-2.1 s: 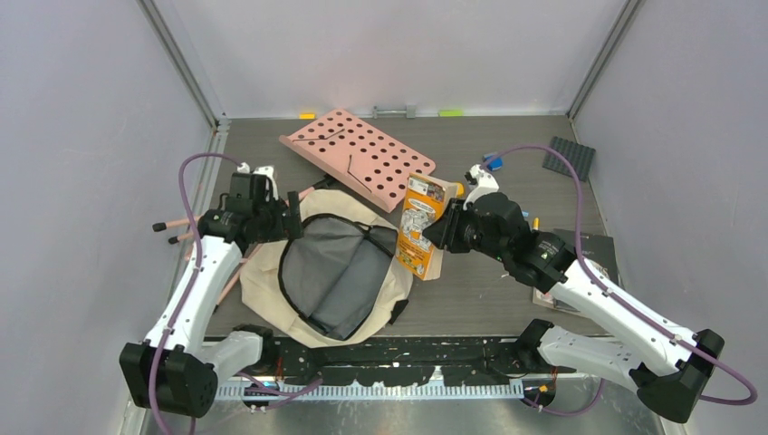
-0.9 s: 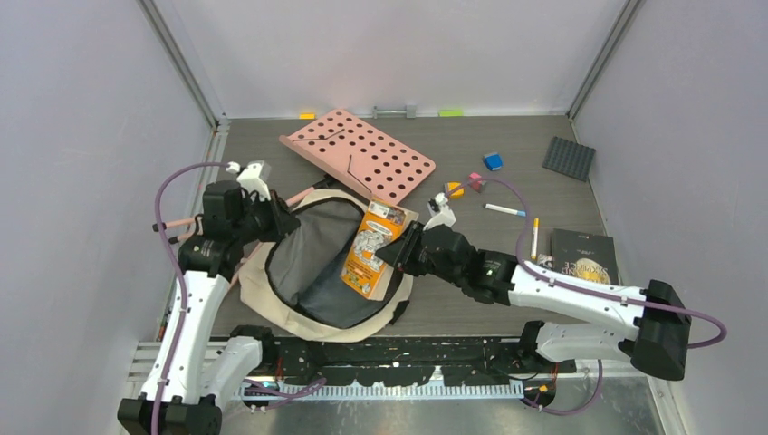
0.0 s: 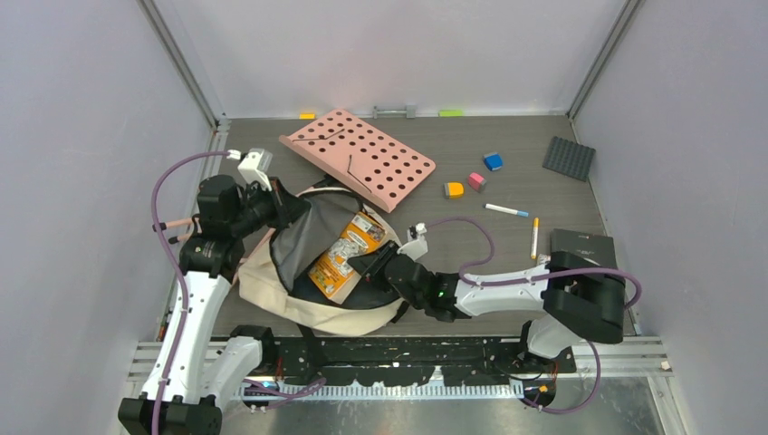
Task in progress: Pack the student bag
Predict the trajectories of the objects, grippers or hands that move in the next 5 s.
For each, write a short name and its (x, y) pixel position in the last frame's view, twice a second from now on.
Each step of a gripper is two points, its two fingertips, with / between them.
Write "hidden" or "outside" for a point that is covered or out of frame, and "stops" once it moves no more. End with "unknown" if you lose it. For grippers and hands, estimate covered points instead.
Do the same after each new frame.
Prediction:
orange book: (347, 257) (338, 260) (333, 262) (332, 262) (328, 261) (322, 262) (324, 262) hidden hidden hidden hidden
robot's left gripper: (308, 202)/(309, 202) (309, 203)/(310, 203) (309, 203)/(310, 204) (308, 203)/(309, 204) (309, 203)/(310, 203) (306, 202)/(307, 203) (279, 217)/(280, 217) (273, 226)/(286, 224) (266, 228)/(298, 224) stops
robot's right gripper: (350, 261)/(354, 265) (335, 263)/(339, 267) (326, 264)/(337, 271) (348, 262)/(368, 268) (342, 259)/(354, 262) (323, 250)/(339, 251) (367, 248)/(397, 245) (488, 228)/(524, 243) (530, 236)/(563, 250) (546, 249)/(578, 261) (563, 248)/(564, 248)

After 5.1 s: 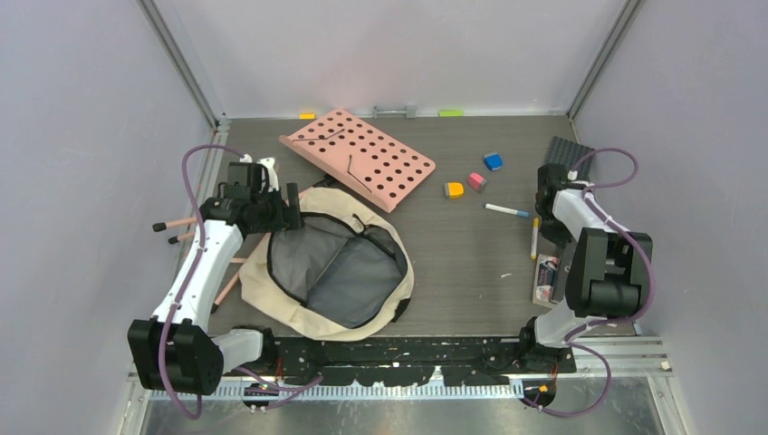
black book with gold emblem: (587, 276) (587, 278) (588, 277) (589, 277) (590, 279) (590, 278) (589, 276) (583, 274) (560, 269) (553, 269) (551, 268)
robot's right gripper: (564, 247)/(564, 247) (561, 234)/(588, 249) (586, 238)/(606, 265) (560, 214)/(573, 242) (532, 228)/(552, 254) (563, 222)/(593, 243) (602, 248)/(623, 279) (608, 250)/(623, 283) (583, 241)/(597, 274) (565, 238)/(591, 265) (520, 225)/(554, 230)

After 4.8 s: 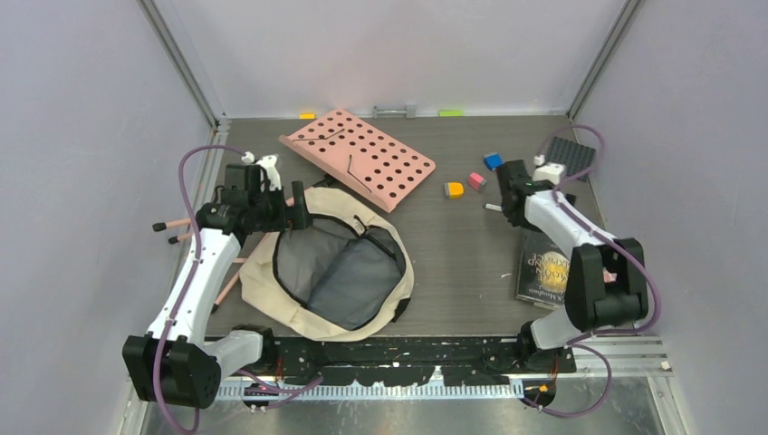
black book with gold emblem: (551, 268) (551, 266) (551, 266) (551, 266) (544, 258) (505, 255) (471, 262) (462, 264) (463, 263) (437, 249) (387, 265)
robot's left gripper: (277, 223)/(312, 220) (277, 223)/(311, 220) (288, 222)/(305, 221) (293, 222)/(300, 221) (294, 222)/(299, 221) (295, 221)/(298, 221) (294, 221)/(298, 221) (294, 221)/(298, 221) (295, 221)/(297, 221) (307, 214)/(308, 214) (315, 209)/(316, 209)
robot's right gripper: (534, 224)/(567, 234) (512, 233)/(542, 230) (520, 240)/(544, 235) (528, 241)/(537, 238) (532, 228)/(539, 226) (509, 222)/(517, 223) (465, 232)/(472, 232) (457, 226)/(465, 226) (457, 241)/(464, 241) (451, 216)/(458, 219) (384, 249)/(389, 252)

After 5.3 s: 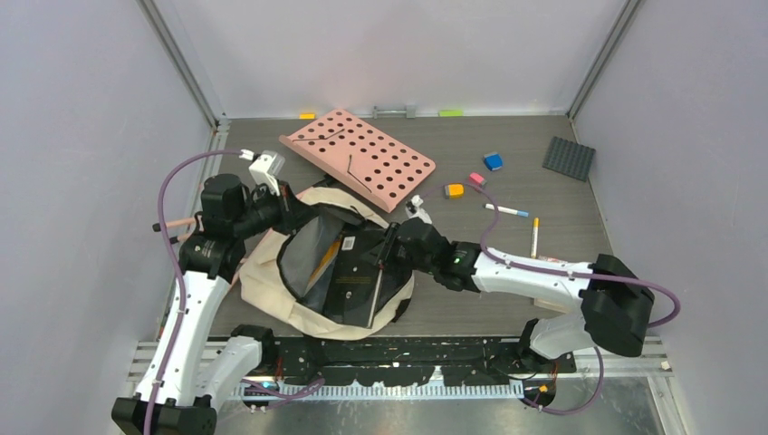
black book with gold emblem: (358, 278) (347, 260) (333, 262) (329, 264) (326, 263) (323, 262) hidden hidden hidden hidden hidden
robot's left gripper: (317, 210)/(318, 210) (318, 210)/(319, 210) (318, 210)/(319, 210) (318, 209)/(319, 209) (318, 209)/(319, 210) (318, 209)/(319, 210) (318, 209)/(319, 209) (294, 213)/(295, 213) stops
robot's right gripper: (361, 258)/(367, 261) (362, 240)/(366, 244) (342, 245)/(346, 249) (321, 244)/(335, 254) (341, 253)/(357, 260) (327, 254)/(333, 257) (315, 246)/(323, 248) (331, 255)/(354, 256) (414, 229)/(451, 229) (524, 243)/(557, 260) (533, 253)/(561, 276)

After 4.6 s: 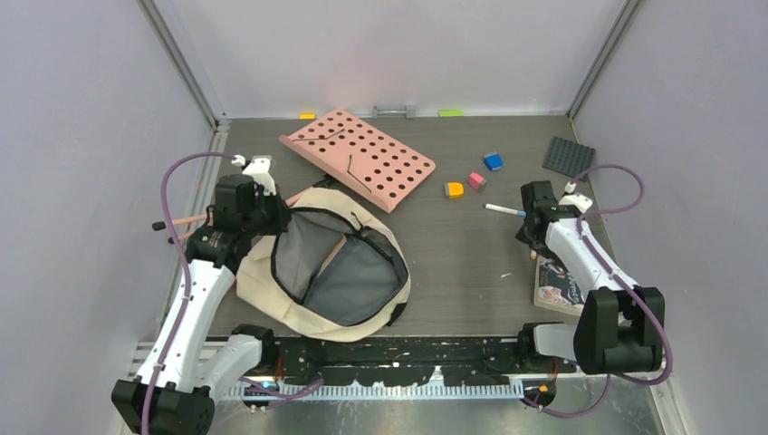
floral-cover book: (578, 288) (578, 288) (578, 288) (578, 288) (578, 288) (579, 288) (583, 288) (588, 287) (597, 287) stops
robot's right gripper: (534, 245)/(565, 265) (526, 259)/(553, 281) (536, 271)/(544, 277) (510, 271)/(510, 271) (524, 250)/(550, 276) (549, 270)/(565, 304) (533, 279)/(542, 312) (539, 276)/(547, 295) (551, 280)/(551, 281) (569, 267)/(569, 267) (574, 259)/(574, 259)

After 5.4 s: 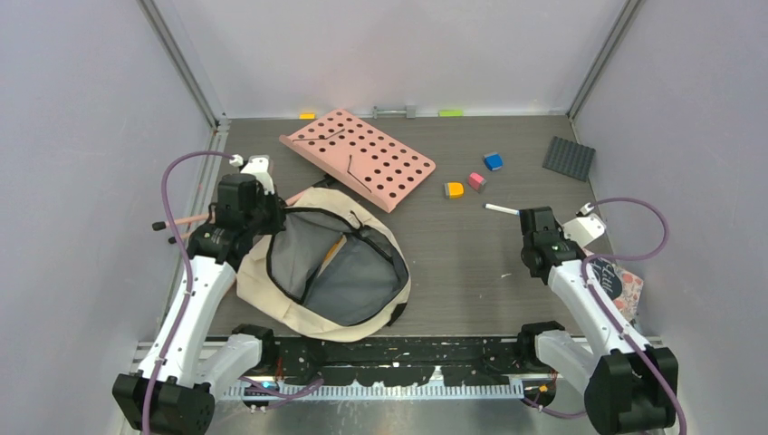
floral-cover book: (601, 285) (594, 285) (595, 288) (597, 288) (597, 287) (599, 289) (600, 290) (600, 289) (598, 281) (593, 263) (556, 226)
robot's left gripper: (282, 215)/(283, 215) (284, 216)/(285, 216) (285, 216)/(286, 216) (286, 216)/(287, 216) (286, 216)/(287, 216) (286, 216)/(287, 216) (284, 216)/(285, 216) (284, 216)/(286, 216) (284, 216)/(286, 216) (284, 216)/(286, 216) (260, 216)/(294, 214)
robot's right gripper: (551, 252)/(551, 252) (544, 243)/(565, 269) (554, 257)/(576, 279) (561, 265)/(568, 271) (564, 264)/(564, 264) (564, 268)/(565, 268) (563, 267)/(574, 274) (582, 256)/(594, 263) (581, 256)/(590, 260) (601, 249)/(601, 250) (569, 202)/(569, 202)

